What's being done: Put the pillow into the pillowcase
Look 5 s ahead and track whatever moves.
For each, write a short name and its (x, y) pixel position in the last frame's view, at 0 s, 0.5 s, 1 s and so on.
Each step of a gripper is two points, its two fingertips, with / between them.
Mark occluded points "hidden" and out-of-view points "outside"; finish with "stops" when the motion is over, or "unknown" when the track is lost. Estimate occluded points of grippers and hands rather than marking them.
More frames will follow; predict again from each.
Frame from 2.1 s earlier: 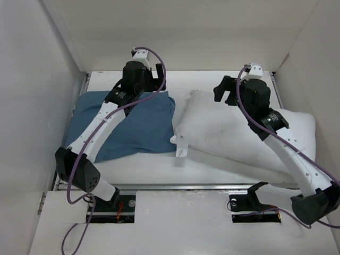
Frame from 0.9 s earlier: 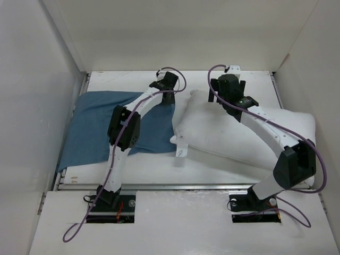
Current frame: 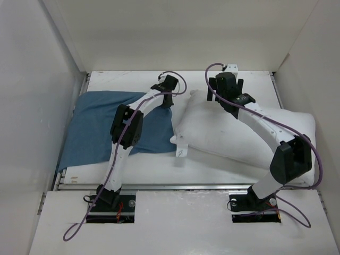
white pillow: (246, 135) (246, 133) (248, 132) (249, 125) (251, 123) (249, 122) (256, 124) (257, 124) (258, 124) (260, 125) (260, 127)
robot's left gripper: (164, 107)/(165, 107) (160, 95)/(161, 95) (167, 95)/(169, 95) (177, 93)/(178, 93) (169, 93)/(171, 94) (169, 92)/(173, 92) (176, 115)/(182, 117) (174, 117)/(180, 119) (176, 114)/(180, 115) (178, 113)/(187, 116) (180, 116)/(181, 116)
robot's right gripper: (213, 93)/(231, 94) (212, 101)/(213, 100) (225, 91)/(225, 91) (228, 81)/(228, 81) (235, 77)/(235, 77) (230, 77)/(230, 77) (247, 72)/(247, 72) (243, 75)/(243, 75) (245, 75)/(245, 75) (249, 76)/(249, 76) (248, 77)/(248, 77)

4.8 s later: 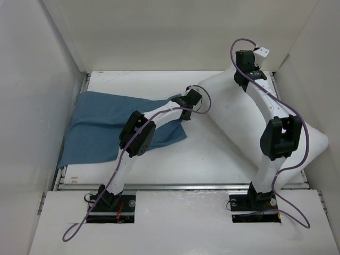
blue pillowcase: (118, 127) (118, 126) (117, 122) (116, 124) (116, 126) (117, 126) (117, 123) (118, 124) (118, 124) (122, 124) (147, 122)
white pillow: (260, 125) (260, 131) (255, 127) (242, 112) (231, 111) (226, 126) (245, 136) (246, 138) stops
robot's left gripper: (180, 116)/(182, 117) (179, 107)/(180, 107) (178, 97)/(179, 97) (179, 105)/(181, 105) (176, 108)/(177, 108) (163, 95)/(164, 95) (152, 94)/(153, 94) (154, 97)/(155, 97) (149, 96)/(150, 96) (152, 99)/(153, 99) (182, 115)/(188, 118)
robot's right gripper: (248, 76)/(248, 76) (245, 84)/(245, 84) (236, 85)/(236, 85) (216, 74)/(216, 74) (211, 67)/(211, 67) (190, 102)/(190, 102) (224, 98)/(224, 98) (201, 92)/(219, 93) (157, 120)/(168, 110) (188, 86)/(188, 86) (227, 81)/(227, 81)

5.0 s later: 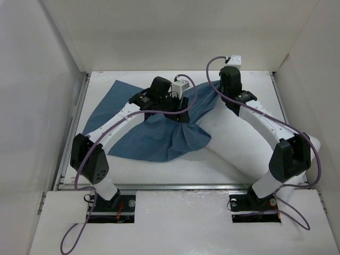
robot's left gripper: (182, 116)/(189, 119) (182, 94)/(198, 103) (187, 100)/(199, 108) (187, 100)/(195, 105) (190, 105)/(194, 108) (195, 107)/(196, 108) (195, 106)/(196, 106) (202, 116)/(214, 130) (198, 126)/(212, 137) (193, 136)/(211, 148) (199, 139)/(212, 145)
robot's right gripper: (229, 82)/(229, 82) (230, 84)/(244, 86) (230, 90)/(244, 93) (213, 95)/(224, 97) (202, 100)/(207, 101) (199, 107)/(204, 108) (214, 115)/(214, 115) (219, 124)/(219, 124) stops

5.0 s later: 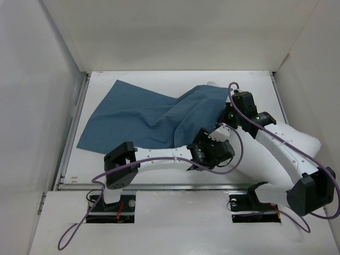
blue pillowcase: (152, 122) (152, 122) (152, 122) (152, 121) (140, 119) (122, 110) (126, 126) stops
white pillow: (247, 139) (247, 139) (247, 139) (247, 139) (247, 139) (248, 139) (257, 142) (261, 144) (254, 141) (234, 133) (234, 129)
robot's left gripper: (199, 139)/(212, 145) (196, 131)/(197, 131) (180, 117)/(183, 118) (179, 117)/(181, 117) (167, 92)/(168, 92) (113, 63)/(115, 63) (154, 96)/(155, 96) (159, 116)/(160, 116) (159, 109)/(160, 109) (161, 109)/(162, 109) (158, 107)/(159, 107)
robot's right gripper: (216, 123)/(216, 123) (218, 124)/(218, 124) (224, 123)/(224, 123) (227, 123)/(227, 123) (195, 115)/(195, 115) (126, 86)/(126, 86) (178, 127)/(186, 126) (203, 94)/(221, 94) (215, 109)/(215, 109) (186, 103)/(186, 103) (194, 91)/(194, 91)

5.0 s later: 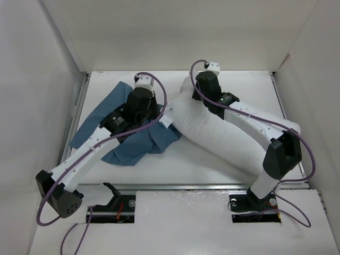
blue pillowcase: (125, 128) (123, 128) (123, 132) (123, 133) (123, 135) (125, 136) (130, 132) (139, 113) (141, 107) (141, 107) (144, 105)
white pillow: (234, 129) (220, 135) (219, 138) (219, 136) (219, 135) (225, 144) (228, 148) (224, 131) (224, 126) (225, 128) (230, 125)
robot's left gripper: (158, 107)/(159, 107) (161, 103)/(162, 103) (154, 101)/(155, 101) (151, 99)/(153, 98) (150, 101)/(151, 101) (157, 92)/(158, 92) (171, 81)/(172, 81) (160, 100)/(161, 100) (157, 103)/(159, 103) stops
robot's right gripper: (195, 90)/(195, 90) (173, 111)/(173, 111) (173, 122)/(175, 122) (170, 98)/(187, 93) (173, 112)/(175, 111) (185, 113)/(185, 113) (176, 134)/(176, 134) (187, 92)/(187, 92) (187, 91)/(187, 91) (178, 110)/(191, 98) (176, 120)/(176, 120)

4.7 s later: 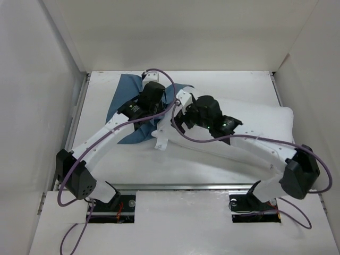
blue pillowcase: (141, 107) (147, 105) (145, 103) (147, 98) (151, 94) (149, 103) (149, 110) stops
white pillow: (226, 129) (233, 123) (231, 121) (231, 120) (238, 117) (230, 120) (225, 126) (226, 130) stops
robot's left gripper: (157, 104)/(159, 104) (157, 104)/(158, 104) (165, 97)/(166, 97) (178, 95)/(179, 95) (170, 102)/(171, 102) (202, 99)/(203, 99) (188, 98)/(210, 104) (160, 80)/(183, 80) (169, 89)/(188, 95) (168, 90)/(184, 95) (175, 92)/(176, 92)
robot's right gripper: (171, 124)/(182, 109) (184, 106)/(184, 106) (186, 97)/(186, 97) (184, 83)/(184, 83) (198, 77)/(198, 77) (186, 82)/(186, 82) (177, 92)/(187, 96) (198, 96)/(213, 99) (206, 90)/(223, 89) (198, 90)/(213, 86) (195, 93)/(210, 88)

